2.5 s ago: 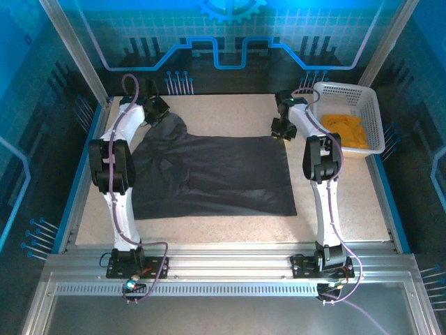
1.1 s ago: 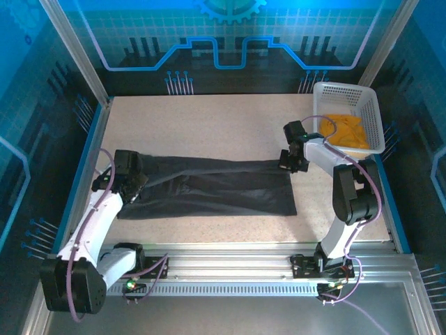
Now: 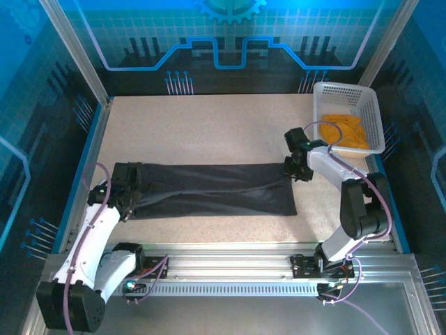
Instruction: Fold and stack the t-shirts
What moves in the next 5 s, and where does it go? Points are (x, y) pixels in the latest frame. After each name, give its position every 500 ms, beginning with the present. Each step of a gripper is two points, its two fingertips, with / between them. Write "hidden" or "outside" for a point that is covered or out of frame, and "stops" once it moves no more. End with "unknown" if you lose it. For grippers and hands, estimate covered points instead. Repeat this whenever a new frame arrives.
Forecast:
dark grey t-shirt: (204, 191) (204, 191) (204, 191) (204, 191) (204, 191) (204, 191) (204, 191) (203, 191) (203, 191) (205, 188) (209, 181)
robot's left gripper: (102, 204)/(103, 203) (102, 205)/(102, 205) (105, 207)/(106, 206) (103, 198)/(112, 188) (106, 180)/(113, 169) (110, 172)/(114, 168) (111, 173)/(115, 169) (104, 171)/(104, 171) (99, 174)/(106, 168) (138, 176)/(142, 173) (151, 158)/(159, 151)
robot's right gripper: (293, 172)/(303, 175) (288, 172)/(295, 174) (294, 187)/(294, 187) (285, 171)/(289, 172) (280, 169)/(285, 170) (281, 168)/(285, 170) (281, 168)/(285, 170) (281, 168)/(285, 170) (281, 168)/(286, 169) (282, 167)/(286, 168) (285, 143)/(292, 146)

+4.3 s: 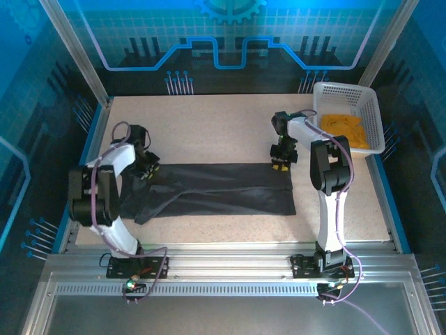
dark grey t-shirt: (203, 191) (207, 184) (212, 177) (217, 171) stops
robot's left gripper: (132, 175)/(136, 171) (151, 162)/(155, 158) (143, 167)/(152, 159) (153, 173)/(159, 168) (155, 173)/(160, 169) (152, 175)/(161, 171) (159, 175)/(163, 172) (166, 188)/(170, 185) (166, 191)/(174, 184) (156, 185)/(167, 179) (160, 181)/(171, 176)
robot's right gripper: (281, 168)/(286, 169) (287, 153)/(291, 154) (278, 140)/(288, 142) (268, 148)/(279, 151) (265, 148)/(275, 151) (264, 149)/(275, 152) (264, 150)/(275, 153) (264, 152)/(275, 156) (265, 156)/(275, 159) stops

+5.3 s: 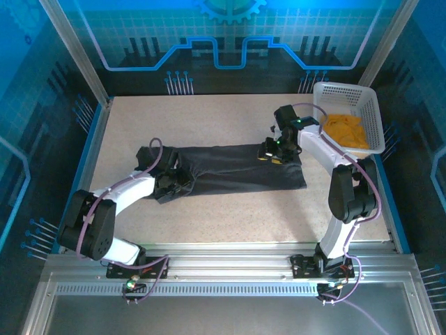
robot's left gripper: (165, 179)/(173, 175) (176, 183)/(183, 179) (182, 191)/(190, 184) (150, 168)/(155, 163) (160, 195)/(166, 193) (148, 186)/(157, 180) (131, 181)/(137, 175) (133, 184)/(139, 180) (134, 184)/(137, 182) (134, 177)/(134, 177) (128, 163)/(128, 163)
robot's right gripper: (265, 157)/(276, 160) (265, 156)/(275, 160) (265, 157)/(275, 160) (264, 157)/(273, 160) (250, 159)/(260, 161) (249, 159)/(259, 161) (229, 157)/(239, 160) (230, 156)/(240, 159) (229, 154)/(239, 157) (228, 153)/(238, 156) (232, 152)/(242, 155)

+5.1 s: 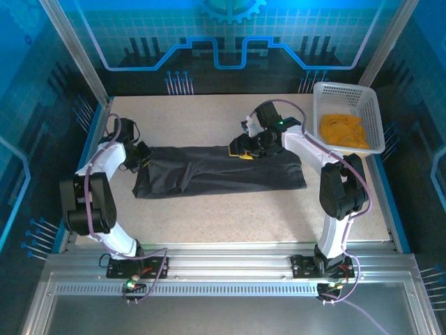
dark grey t-shirt: (217, 170) (217, 170) (217, 170) (224, 161) (245, 166) stops
robot's left gripper: (127, 164)/(127, 164) (120, 166)/(127, 162) (149, 180)/(153, 176) (158, 153)/(162, 150) (207, 114)/(209, 111) (214, 107)/(219, 98) (196, 137)/(202, 131) (205, 219)/(215, 216) (211, 221)/(212, 221) (203, 216)/(214, 212) (203, 220)/(209, 218)
robot's right gripper: (233, 152)/(243, 155) (250, 158)/(258, 161) (277, 154)/(281, 154) (289, 176)/(293, 176) (253, 209)/(257, 209) (242, 193)/(253, 196) (277, 196)/(288, 201) (272, 221)/(283, 225) (275, 223)/(277, 224) stops

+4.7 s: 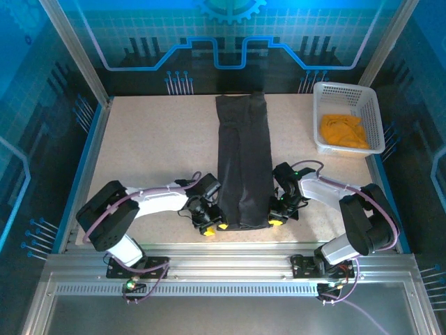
dark grey t-shirt: (245, 164) (245, 164) (245, 164) (245, 153) (244, 141) (244, 137) (244, 137) (244, 137) (243, 134) (241, 131) (240, 160)
robot's left gripper: (201, 220)/(211, 217) (208, 217)/(209, 217) (214, 216)/(214, 216) (211, 183)/(212, 183) (209, 146)/(209, 146) (210, 139)/(211, 138) (195, 157)/(203, 149) (202, 174)/(206, 165) (207, 166)/(208, 165) (202, 133)/(202, 133) (200, 195)/(200, 194)
robot's right gripper: (275, 221)/(275, 221) (275, 221)/(275, 221) (276, 221)/(276, 221) (275, 189)/(275, 189) (269, 156)/(269, 156) (267, 146)/(268, 146) (270, 140)/(280, 147) (271, 177)/(281, 185) (271, 173)/(272, 174) (273, 148)/(273, 148) (272, 206)/(272, 206)

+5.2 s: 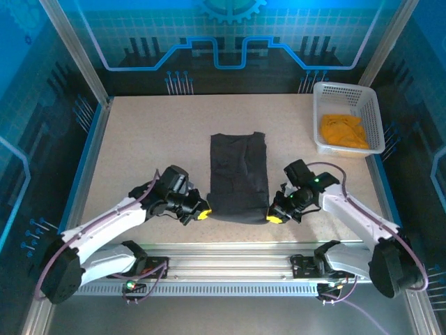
dark grey t-shirt: (239, 179) (239, 163) (240, 157) (240, 155) (240, 155) (235, 152) (203, 135) (152, 120) (142, 114) stops
robot's left gripper: (197, 202)/(197, 201) (195, 156)/(195, 156) (192, 134)/(197, 126) (217, 175)/(222, 160) (245, 170)/(247, 155) (241, 164)/(242, 157) (199, 145)/(199, 143) (149, 135)/(149, 133) (139, 133)/(144, 119) (134, 139)/(143, 116) (108, 187)/(133, 174)
robot's right gripper: (272, 217)/(272, 217) (270, 166)/(270, 166) (255, 121)/(265, 129) (276, 152)/(287, 161) (289, 160)/(298, 170) (289, 164)/(297, 174) (289, 165)/(297, 175) (283, 162)/(291, 172) (278, 157)/(287, 166) (295, 144)/(316, 157) (306, 171)/(331, 175)

